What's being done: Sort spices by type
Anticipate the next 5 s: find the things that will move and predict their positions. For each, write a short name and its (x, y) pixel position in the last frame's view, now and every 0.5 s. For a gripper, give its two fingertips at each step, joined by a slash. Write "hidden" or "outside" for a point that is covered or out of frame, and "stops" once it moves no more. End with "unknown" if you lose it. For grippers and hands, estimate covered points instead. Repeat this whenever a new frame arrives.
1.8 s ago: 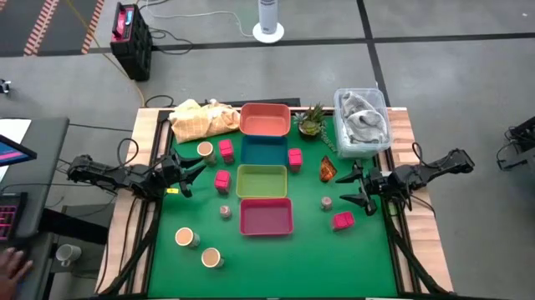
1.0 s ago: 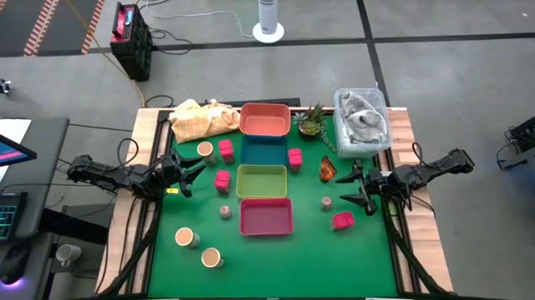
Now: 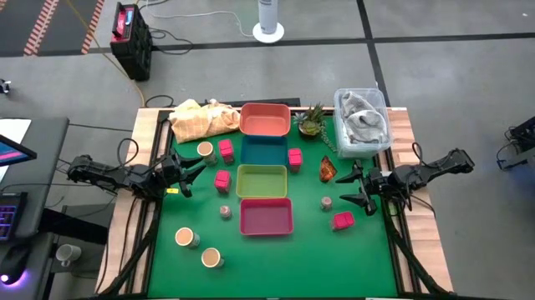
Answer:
robot's left gripper: (205, 161)/(207, 168) (205, 162)/(207, 167) (205, 169)/(205, 176) (207, 168)/(207, 175) (207, 163)/(208, 170) (204, 160)/(205, 167) (205, 161)/(206, 168) (204, 160)/(206, 168) (204, 160)/(206, 168) (203, 144)/(206, 151) (205, 149)/(208, 156)
robot's right gripper: (340, 196)/(336, 181) (340, 196)/(336, 181) (350, 185)/(346, 168) (343, 184)/(339, 169) (321, 190)/(324, 175) (318, 211)/(318, 194) (324, 213)/(323, 194) (325, 211)/(323, 196) (318, 204)/(316, 194) (291, 172)/(292, 161) (263, 153)/(262, 143)

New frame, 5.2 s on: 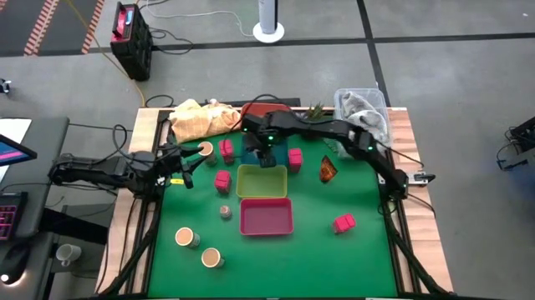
robot's right gripper: (258, 156)/(256, 147) (256, 160)/(253, 148) (249, 161)/(245, 148) (229, 210)/(222, 196) (223, 224)/(217, 211) (222, 222)/(217, 209) (225, 218)/(220, 205) (228, 214)/(223, 201) (225, 211)/(222, 205) stops

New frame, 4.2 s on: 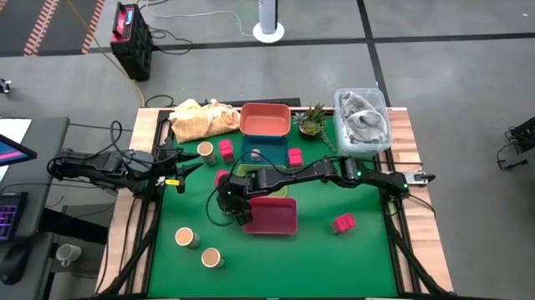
robot's right gripper: (225, 211)/(222, 203) (225, 212)/(222, 201) (224, 209)/(222, 205) (224, 210)/(221, 202) (224, 213)/(219, 199) (225, 216)/(220, 202) (224, 213)/(220, 204) (230, 181)/(228, 171) (251, 160)/(251, 151) (260, 155)/(262, 146) (268, 154)/(270, 145)

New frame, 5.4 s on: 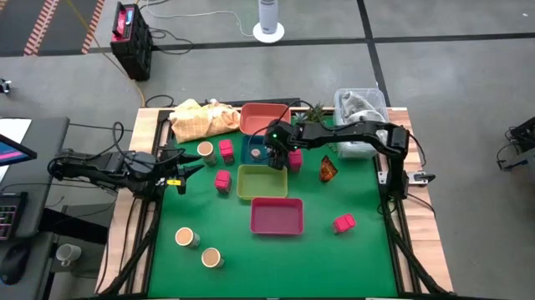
magenta tray: (277, 217) (277, 217) (277, 217) (274, 217) (268, 217) stops
robot's left gripper: (202, 158)/(205, 165) (202, 158)/(205, 165) (202, 157)/(204, 164) (202, 157)/(204, 164) (202, 156)/(205, 163) (202, 156)/(205, 163) (215, 169)/(217, 176) (219, 174)/(225, 186) (217, 174)/(228, 185) (219, 173)/(230, 186) (222, 175)/(227, 184)
robot's right gripper: (266, 155)/(270, 143) (272, 168)/(273, 155) (301, 209)/(302, 195) (303, 219)/(305, 205) (294, 213)/(296, 200) (292, 203)/(293, 191) (296, 189)/(299, 177) (290, 165)/(294, 154) (290, 148)/(295, 135) stops

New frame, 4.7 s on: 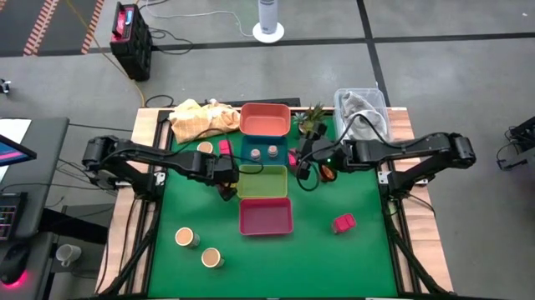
spice container with pink lid: (222, 182) (223, 182) (226, 180) (238, 175) (245, 166) (248, 144) (250, 119) (255, 113) (253, 119) (251, 121) (249, 124)
robot's left gripper: (220, 172)/(230, 185) (220, 177)/(225, 186) (221, 169)/(226, 179) (233, 165)/(240, 173) (239, 167)/(247, 174) (239, 135)/(247, 141) (244, 111)/(252, 115) (249, 108)/(257, 113) (249, 110)/(257, 115) (248, 113)/(258, 119) (249, 113)/(260, 120)
robot's right gripper: (287, 150)/(292, 137) (287, 151)/(292, 138) (287, 151)/(292, 138) (287, 150)/(292, 138) (288, 150)/(293, 138) (288, 151)/(294, 138) (290, 140)/(295, 128) (296, 134)/(301, 122) (302, 136)/(306, 124) stops

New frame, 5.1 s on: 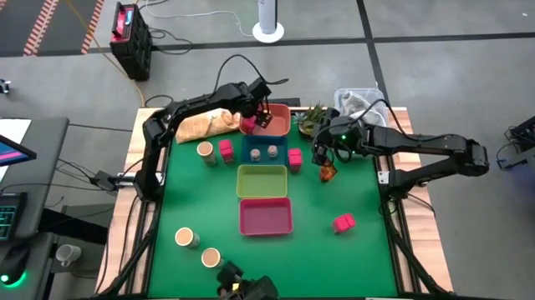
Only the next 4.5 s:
robot's left gripper: (250, 110)/(261, 118) (266, 112)/(273, 123) (266, 120)/(273, 130) (263, 122)/(270, 132) (260, 119)/(269, 129) (260, 115)/(270, 124) (240, 129)/(240, 144) (234, 140)/(224, 152) (227, 144)/(216, 154) (228, 144)/(218, 152)

